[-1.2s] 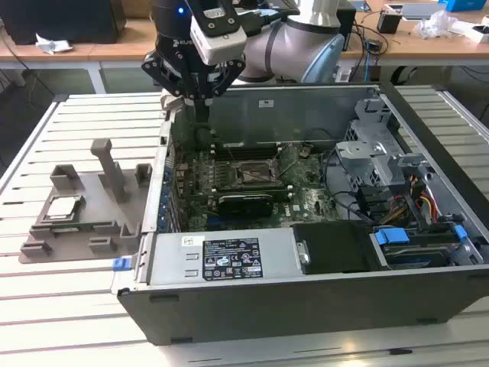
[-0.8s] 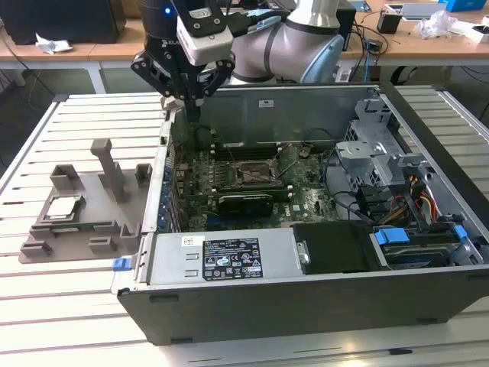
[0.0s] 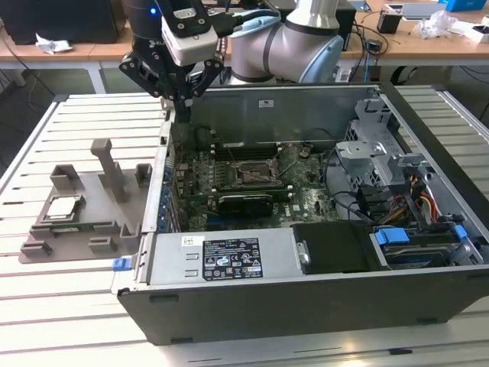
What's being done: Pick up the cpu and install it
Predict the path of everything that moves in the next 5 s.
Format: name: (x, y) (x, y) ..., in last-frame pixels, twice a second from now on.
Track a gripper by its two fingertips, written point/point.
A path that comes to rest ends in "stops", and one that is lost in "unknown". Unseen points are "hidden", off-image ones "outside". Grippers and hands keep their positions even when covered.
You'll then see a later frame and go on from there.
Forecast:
gripper: (189, 120)/(189, 120) (178, 120)/(178, 120) (171, 120)/(171, 120) (165, 120)/(164, 120) (158, 120)/(158, 120) (152, 120)/(151, 120) (145, 120)/(144, 120) (137, 121)/(136, 121) (128, 121)/(128, 121) (112, 121)/(111, 121) (91, 122)/(90, 122)

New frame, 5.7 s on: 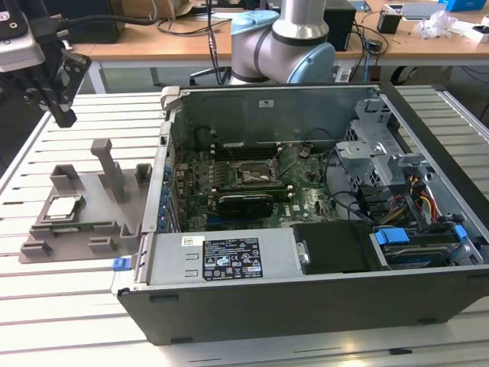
gripper: (71, 122)/(71, 122) (59, 123)/(59, 123) (49, 123)/(49, 123) (40, 123)/(40, 123) (31, 123)/(31, 123) (20, 123)/(20, 123) (12, 124)/(12, 124) (5, 124)/(4, 124) outside stops

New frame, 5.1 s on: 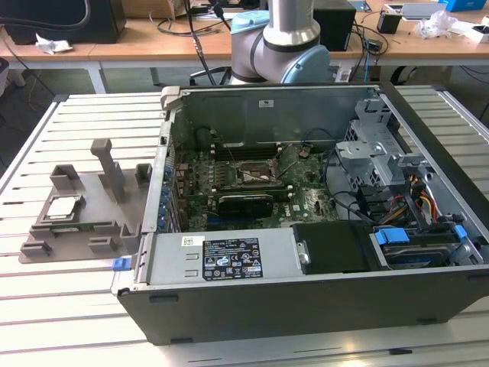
gripper: outside (5, 124)/outside (12, 123)/outside (15, 123)/outside (12, 128)/outside (12, 127)/outside (12, 128)/outside (15, 133)/outside (17, 135)/outside (20, 135)/outside (23, 133)/outside

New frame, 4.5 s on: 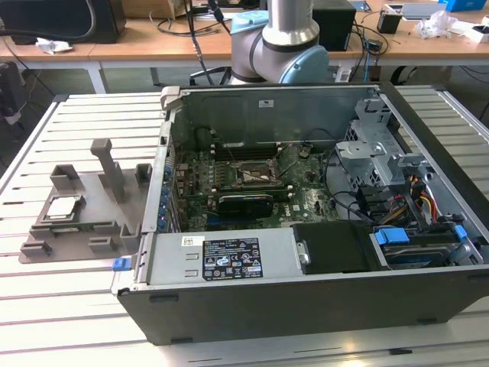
gripper: (20, 135)/outside (23, 133)/outside (25, 133)/outside (27, 135)/outside (29, 136)/outside (30, 137)/outside (32, 138)/outside (34, 139)/(0, 141) (36, 141)/(2, 142) (38, 143)/(5, 144) (39, 144)/(6, 145)

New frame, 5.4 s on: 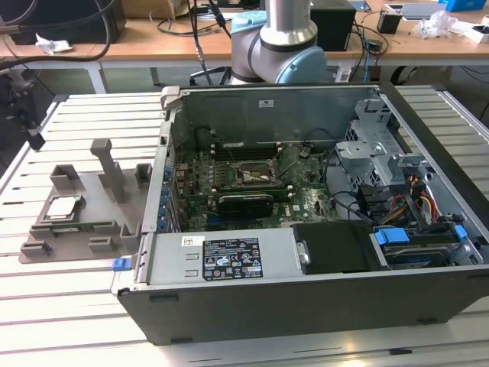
gripper: (41, 145)/(8, 146) (42, 146)/(10, 147) (44, 147)/(12, 148) (46, 148)/(14, 149) (48, 150)/(17, 151) (50, 152)/(19, 153) (52, 155)/(21, 156) (53, 157)/(22, 158) (54, 158)/(24, 159) (55, 160)/(25, 161) (56, 162)/(26, 163)

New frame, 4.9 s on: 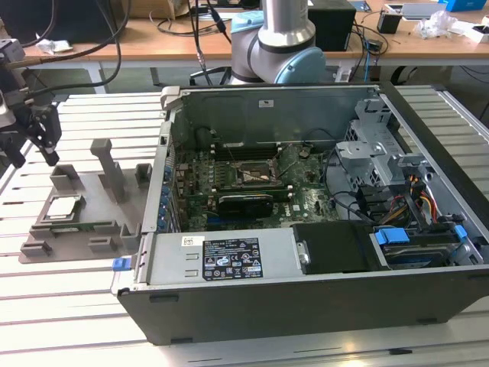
gripper: (56, 162)/(26, 163) (57, 163)/(27, 164) (58, 165)/(28, 166) (59, 167)/(29, 168) (60, 168)/(30, 169) (61, 170)/(31, 171) (62, 171)/(32, 172) (62, 172)/(33, 173) (63, 174)/(35, 175) (65, 176)/(36, 177) (67, 178)/(39, 179)

